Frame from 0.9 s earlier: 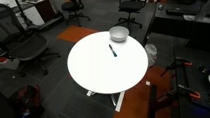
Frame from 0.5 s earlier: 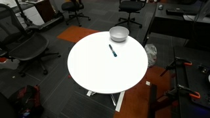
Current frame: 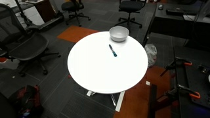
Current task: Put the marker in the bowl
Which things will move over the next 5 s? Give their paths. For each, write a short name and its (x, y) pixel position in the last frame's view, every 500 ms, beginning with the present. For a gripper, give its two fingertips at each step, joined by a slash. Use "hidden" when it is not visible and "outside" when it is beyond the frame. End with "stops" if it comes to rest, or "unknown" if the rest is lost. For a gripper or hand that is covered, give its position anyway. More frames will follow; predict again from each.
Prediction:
teal marker: (113, 50) (113, 50) (113, 50) (113, 50) (113, 50) (113, 50) (113, 50) (113, 50) (113, 50) (111, 50) (111, 46)
gripper: outside (149, 3)/(138, 7) (136, 19)/(124, 21) (129, 28)/(117, 30) (126, 36)/(114, 38) (123, 40)/(112, 42) (119, 43)/(108, 45) (117, 45)/(107, 48) (115, 47)/(107, 49) (111, 49)/(109, 50) (109, 45)/(107, 46)

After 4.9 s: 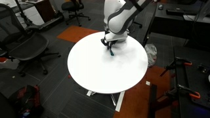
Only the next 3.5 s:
teal marker: (111, 49) (111, 38) (113, 30) (117, 32) (119, 35) stops
gripper: (110, 48)/(108, 48) (109, 35)/(107, 36) (114, 26)/(112, 26) (117, 25)/(115, 25) (121, 26)/(114, 26) (124, 23)/(113, 23) (130, 20)/(119, 22) (135, 20)/(124, 22)

